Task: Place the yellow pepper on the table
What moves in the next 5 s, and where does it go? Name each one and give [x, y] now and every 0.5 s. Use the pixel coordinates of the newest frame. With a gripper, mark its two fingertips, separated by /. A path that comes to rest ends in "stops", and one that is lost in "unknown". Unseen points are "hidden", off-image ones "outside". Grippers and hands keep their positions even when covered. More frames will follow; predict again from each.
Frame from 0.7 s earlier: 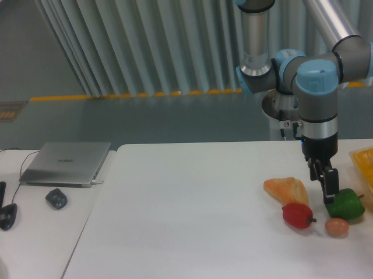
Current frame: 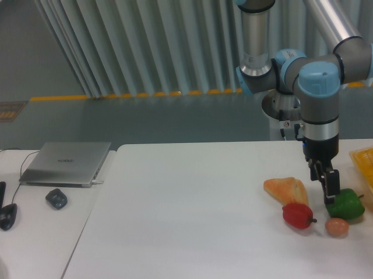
gripper: [328, 203]/[315, 182] [357, 201]/[338, 181] outside outside outside outside outside outside outside outside outside

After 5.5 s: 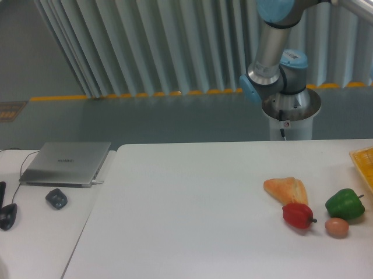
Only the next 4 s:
yellow bell pepper: hidden [336, 215] [321, 229] [325, 240] [331, 248] [333, 246] [335, 244] stops
gripper: outside [342, 224]/[325, 216] [328, 237]/[311, 232] [335, 245]/[318, 240] [343, 256]/[325, 253] [354, 253]/[317, 247] [355, 243]/[318, 235] [353, 225]/[324, 208] [353, 217]/[331, 195]

